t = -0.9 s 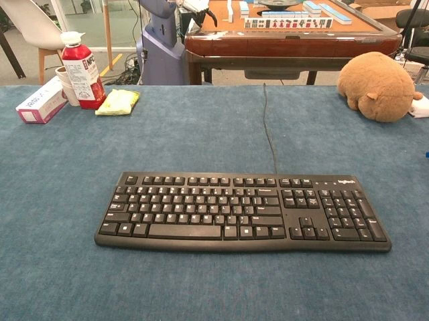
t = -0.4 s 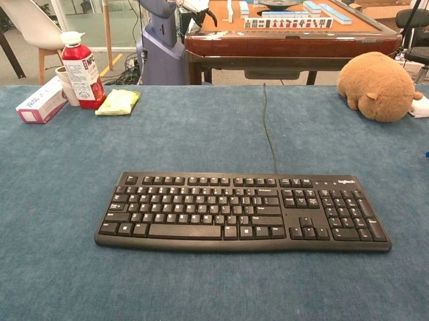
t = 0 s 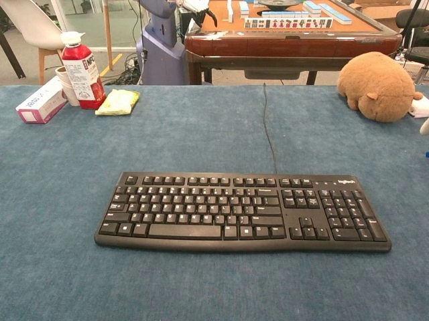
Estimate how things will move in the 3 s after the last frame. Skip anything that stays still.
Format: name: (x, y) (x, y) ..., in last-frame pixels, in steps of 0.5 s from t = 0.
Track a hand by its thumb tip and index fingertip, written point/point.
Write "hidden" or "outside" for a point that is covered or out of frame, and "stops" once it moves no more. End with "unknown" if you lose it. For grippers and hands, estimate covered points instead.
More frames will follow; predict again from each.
robot hand: (428, 134)/(423, 131) (407, 153)/(370, 155) (393, 177)/(359, 181) (391, 187)/(359, 189) (388, 186)/(357, 188) (397, 171)/(361, 171) outside

